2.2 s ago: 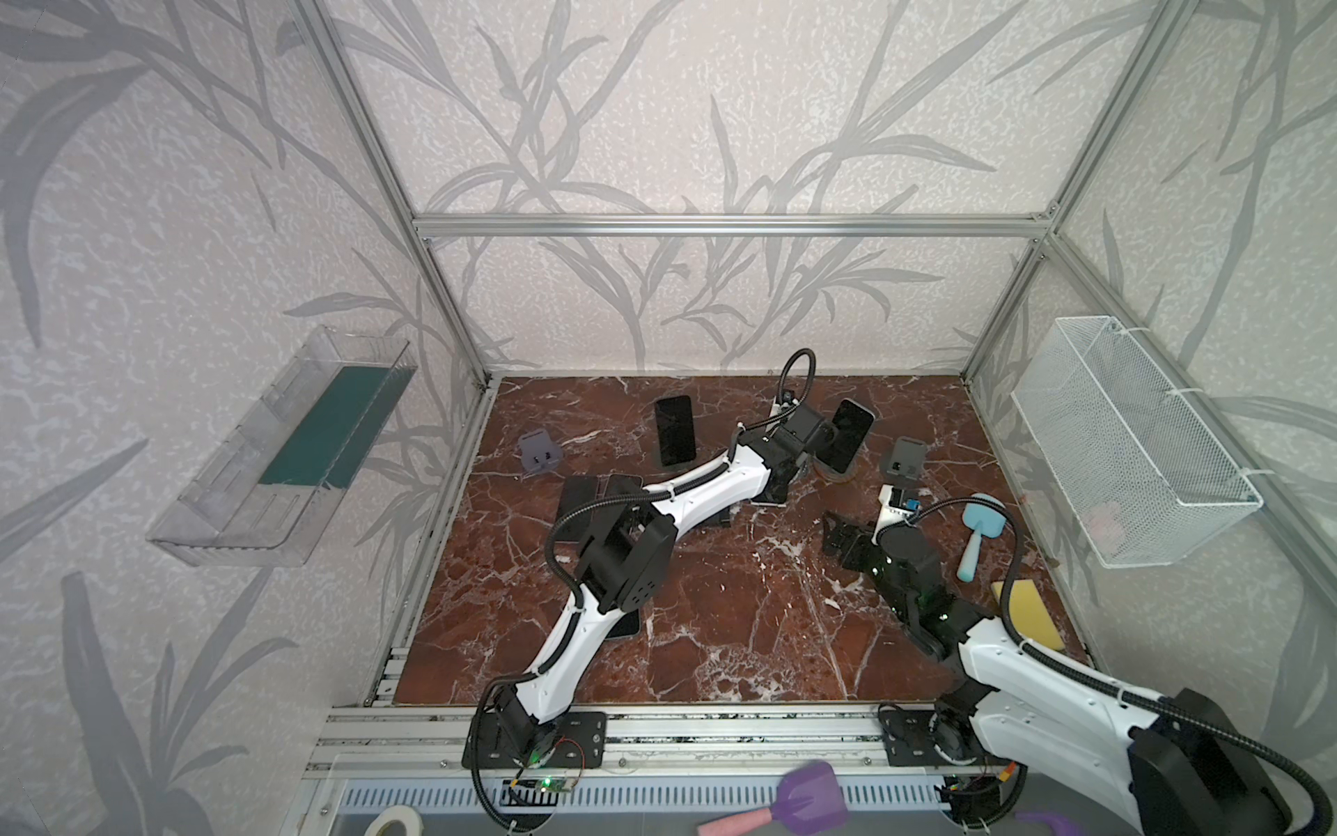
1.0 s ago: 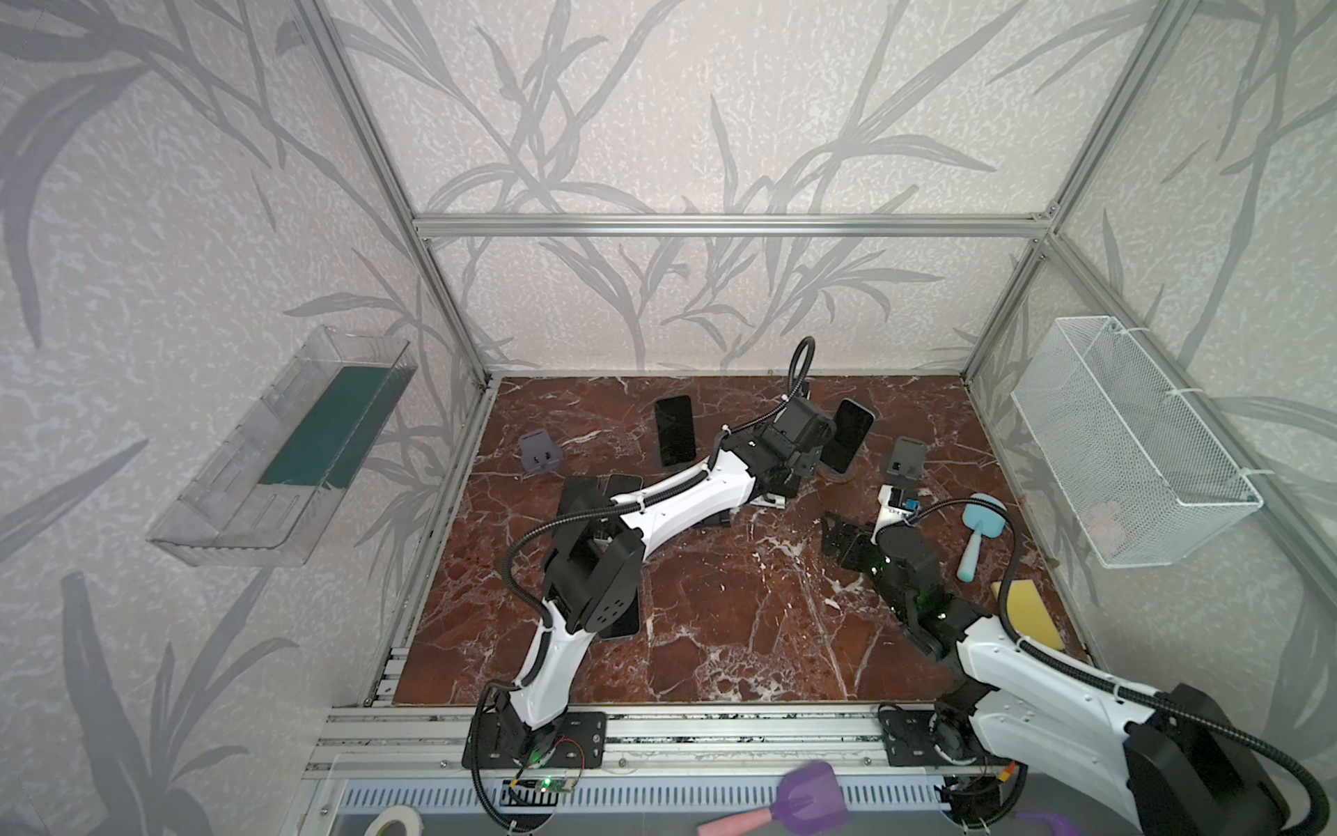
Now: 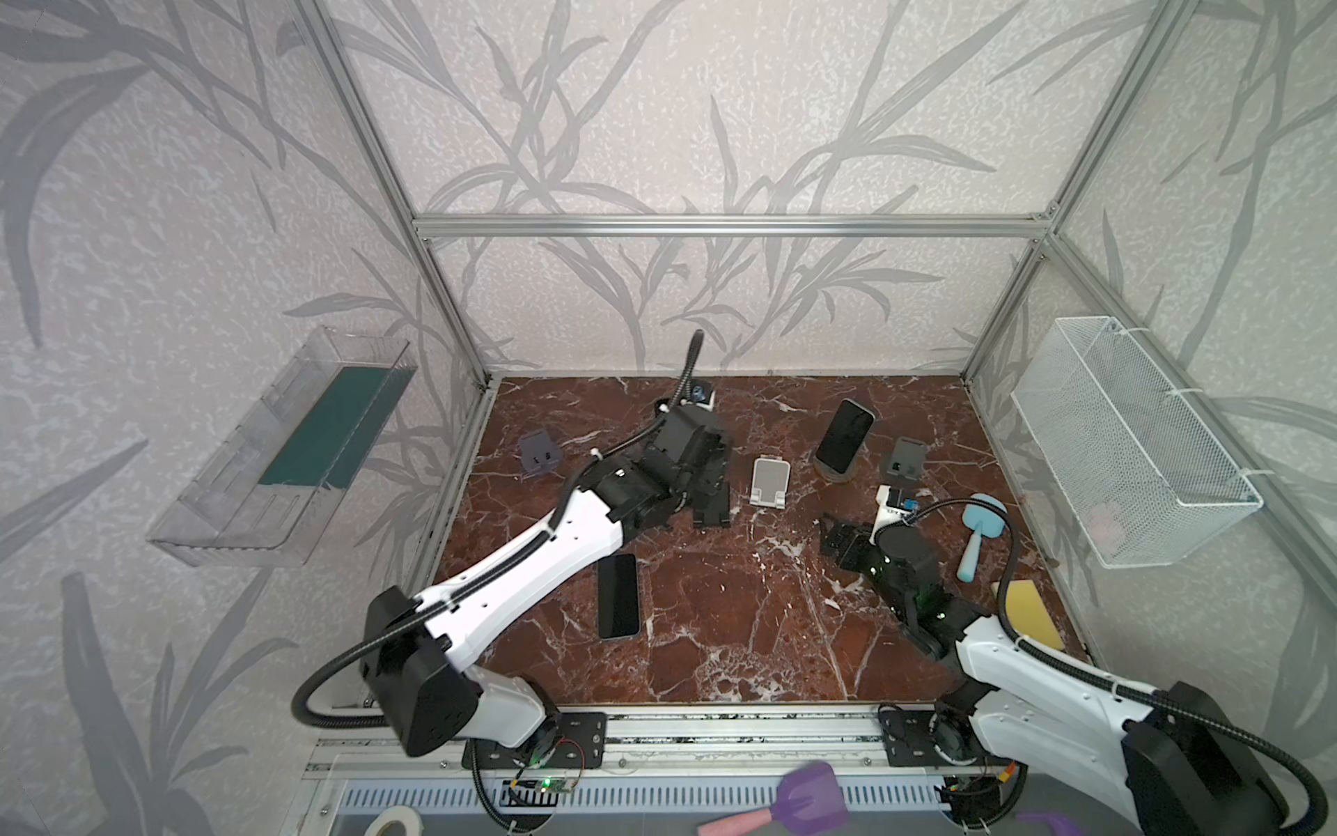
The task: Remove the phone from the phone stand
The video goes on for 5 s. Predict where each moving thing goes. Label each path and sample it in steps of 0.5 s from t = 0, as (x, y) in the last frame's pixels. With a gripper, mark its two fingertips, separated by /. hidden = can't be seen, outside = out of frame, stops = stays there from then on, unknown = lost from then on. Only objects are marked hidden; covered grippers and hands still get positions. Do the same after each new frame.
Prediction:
black phone: (710, 477) (645, 522) (579, 568) (567, 587) (568, 601) stops
left gripper: (691, 474)/(731, 479) (624, 514)/(668, 517) (557, 554)/(604, 555) (542, 569)/(593, 567) (540, 577)/(596, 574) (539, 581)/(598, 576) (540, 579)/(599, 572) (539, 577)/(601, 571) (541, 567)/(601, 559) (571, 502)/(599, 482) (606, 475)/(608, 447)
right gripper: (821, 548)/(823, 514) (820, 548)/(822, 514) (819, 548)/(821, 514) (820, 548)/(821, 514) (821, 548)/(821, 514) (821, 548)/(821, 514) (821, 548)/(821, 514) (821, 548)/(821, 514) (820, 548)/(820, 514) (807, 544)/(807, 511) (766, 517)/(766, 483)

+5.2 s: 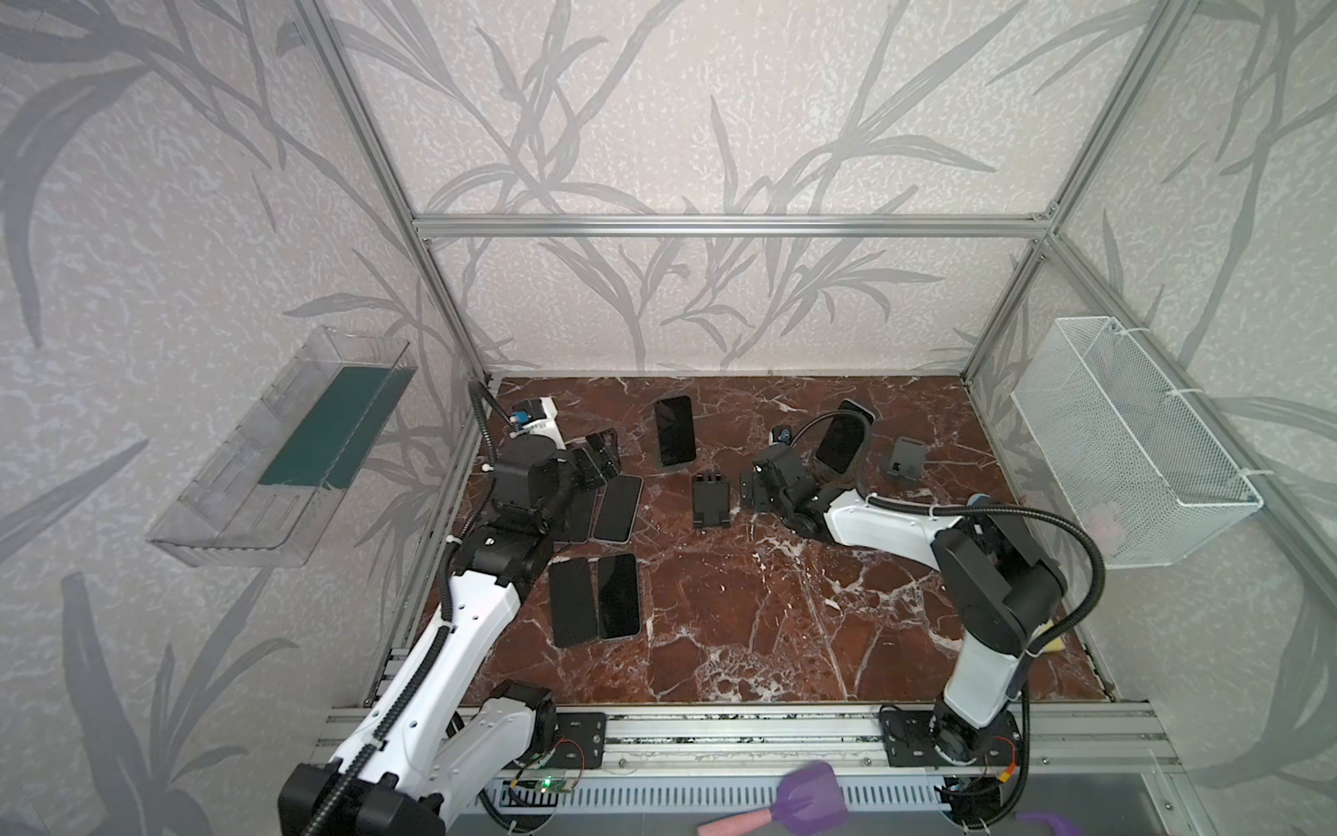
black phone stand: (710, 500) (710, 500) (710, 500) (710, 500) (710, 500) (710, 500) (727, 477) (728, 464) (730, 451) (731, 439) (731, 439)
right gripper: (750, 506)/(750, 472) (748, 495)/(748, 464) (750, 449)/(750, 420) (740, 437)/(738, 406) (696, 518)/(691, 485) (694, 520)/(691, 491) (716, 495)/(714, 464) (718, 473)/(716, 442) (719, 451)/(717, 421) (721, 428)/(719, 399) (697, 428)/(695, 398)

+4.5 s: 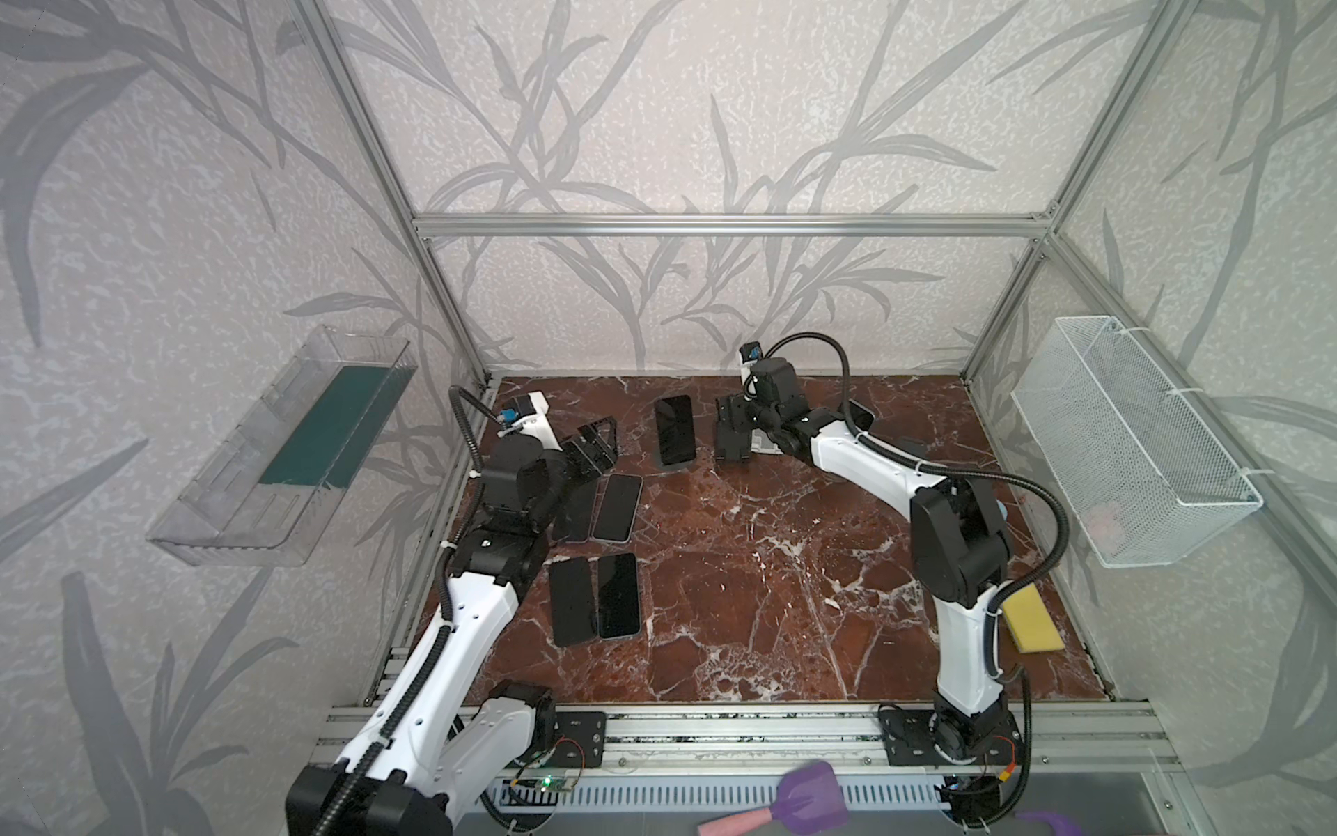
black phone: (675, 428) (675, 428) (675, 428) (675, 428) (675, 428) (677, 428) (681, 427) (707, 438) (755, 464) (804, 498) (806, 522)
right gripper: (721, 428)/(719, 399) (697, 428)/(695, 398) (673, 427)/(671, 398) (654, 427)/(656, 400) (655, 429)/(678, 415) (658, 431)/(694, 424) (662, 431)/(700, 424) (687, 439)/(726, 434) (735, 463)/(774, 459) (785, 499)/(823, 497) (787, 523)/(825, 521)

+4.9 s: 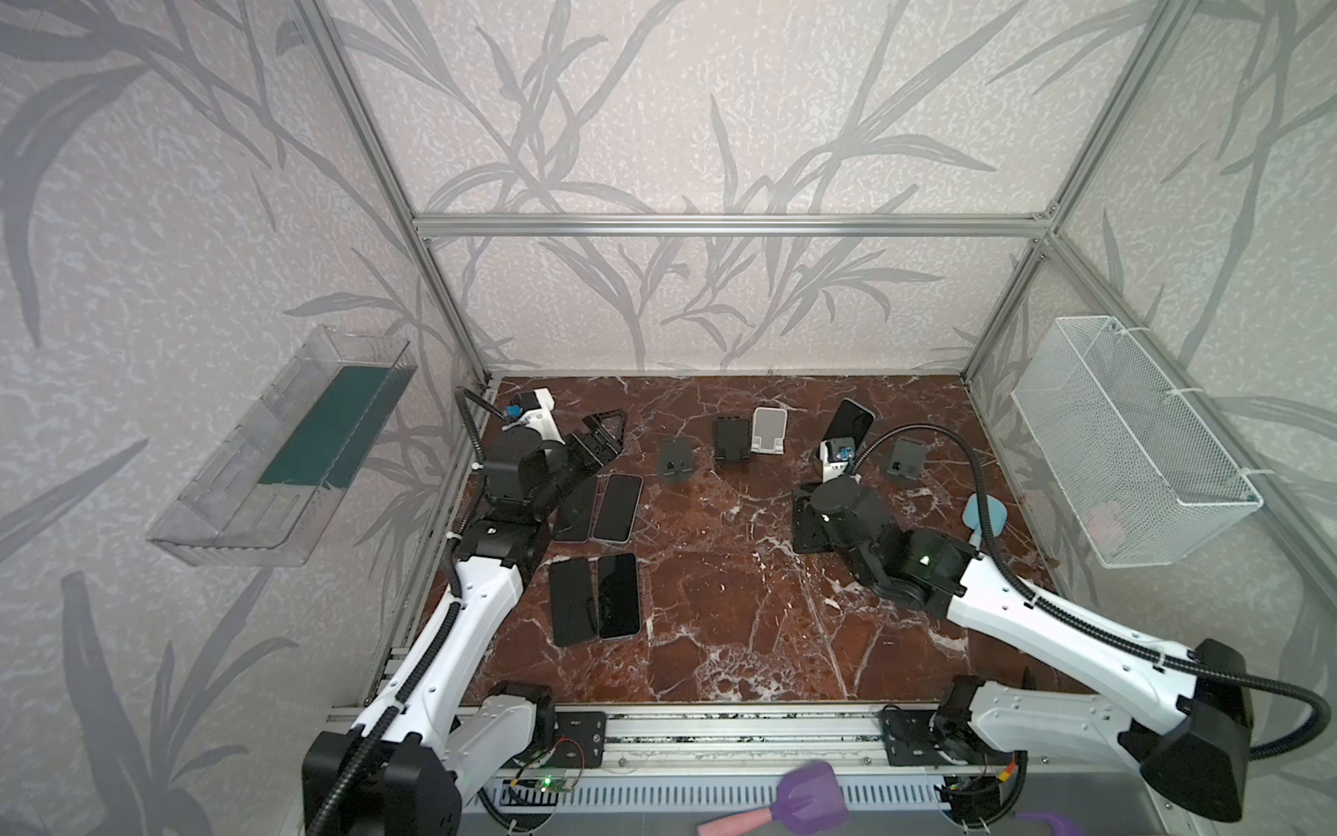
black phone: (813, 518) (779, 537) (734, 543) (706, 550) (687, 545) (677, 542) (668, 535) (669, 522) stops
left gripper: (621, 447)/(623, 412) (621, 447)/(623, 412) (604, 446)/(603, 412) stops
right gripper: (794, 520)/(831, 518) (758, 533)/(798, 531) (714, 534)/(753, 532) (683, 534)/(725, 532) (664, 527)/(706, 525) (654, 526)/(696, 524) (646, 521)/(687, 519) (646, 513)/(689, 511) (646, 514)/(691, 512) (646, 514)/(691, 512) (658, 532)/(665, 505)

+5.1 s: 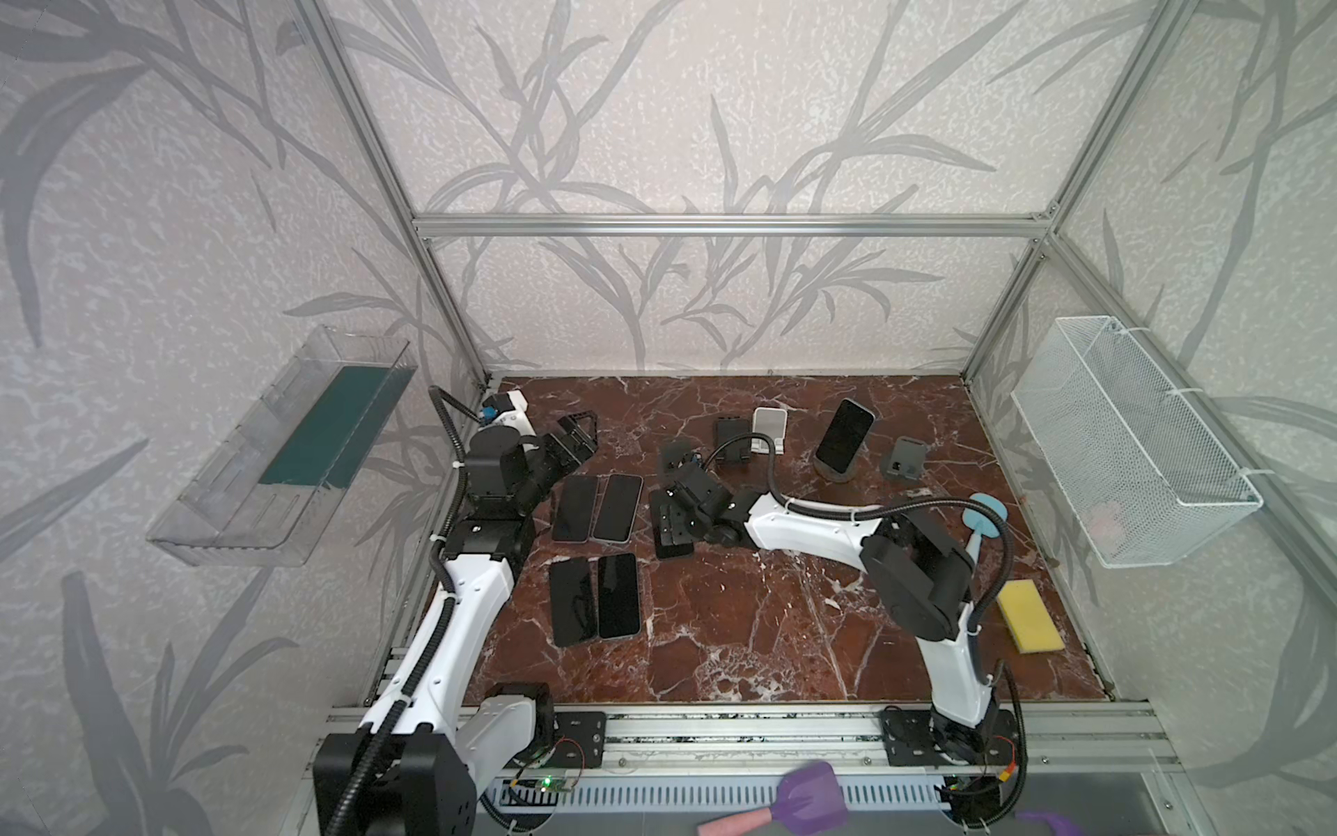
left gripper: (595, 445)/(593, 412) (608, 447)/(606, 414) (664, 486)/(672, 450) (727, 508)/(743, 472) (806, 475)/(821, 442) (824, 468)/(841, 437) (836, 463)/(855, 435) (841, 471)/(864, 446) stops
right gripper: (660, 535)/(660, 504) (754, 564)/(748, 529) (819, 527)/(827, 494) (874, 507)/(891, 476) (883, 545)/(893, 514) (879, 545)/(889, 514) stops

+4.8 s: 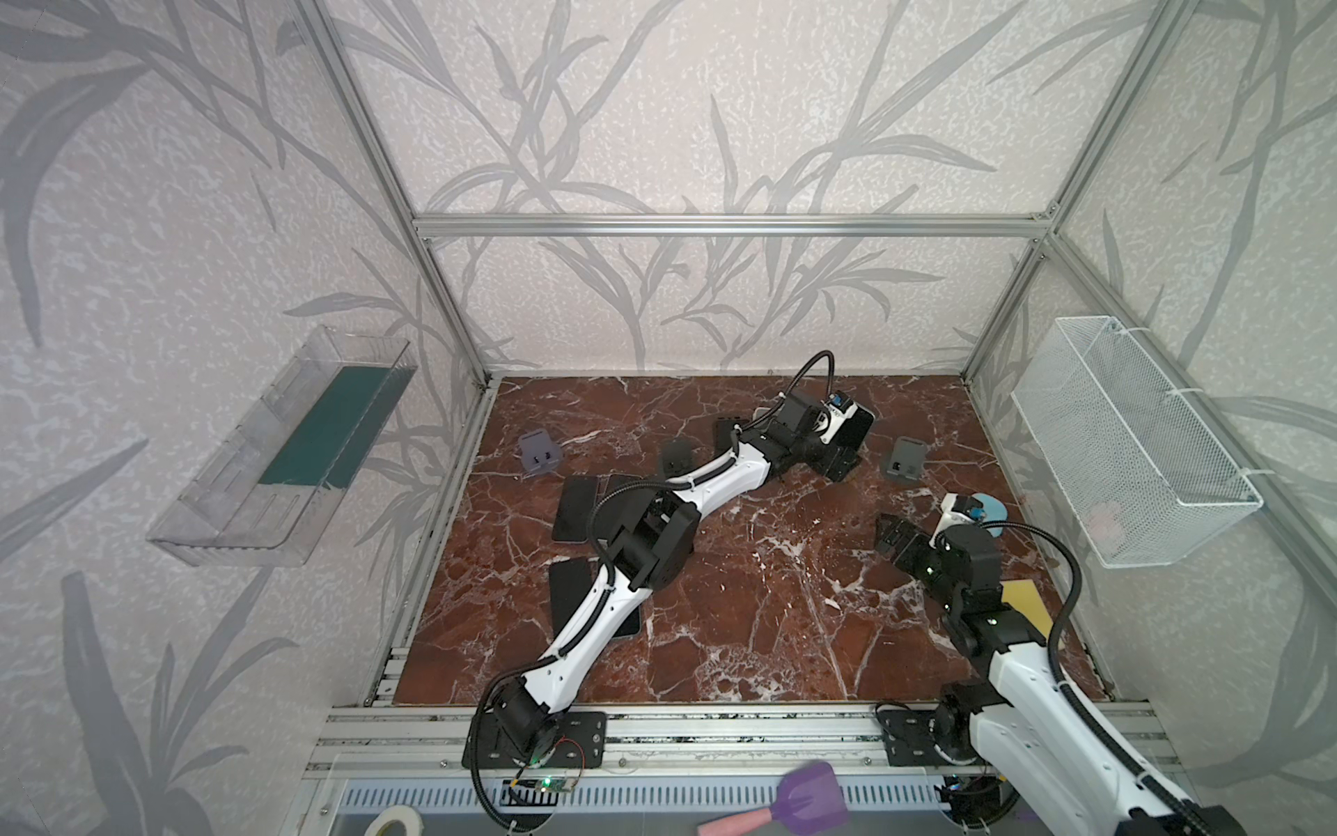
black phone: (844, 435) (844, 435) (844, 435) (844, 435) (844, 435) (842, 437) (838, 437) (830, 435) (800, 446) (752, 472) (702, 516)
left gripper: (833, 479)/(861, 458) (829, 469)/(861, 454) (826, 460)/(860, 452) (823, 452)/(859, 453) (823, 451)/(859, 454) (821, 453)/(855, 457) (817, 454)/(851, 458) (810, 452)/(845, 456) (778, 464)/(811, 472) (729, 489)/(765, 497) (682, 534)/(721, 538)
right gripper: (875, 545)/(882, 514) (875, 545)/(882, 514) (875, 545)/(881, 514) (875, 545)/(880, 514) (875, 545)/(879, 514) (875, 545)/(879, 514) (873, 545)/(878, 512) (868, 545)/(872, 512) (856, 549)/(858, 516) (823, 558)/(817, 525) (822, 556)/(817, 525)

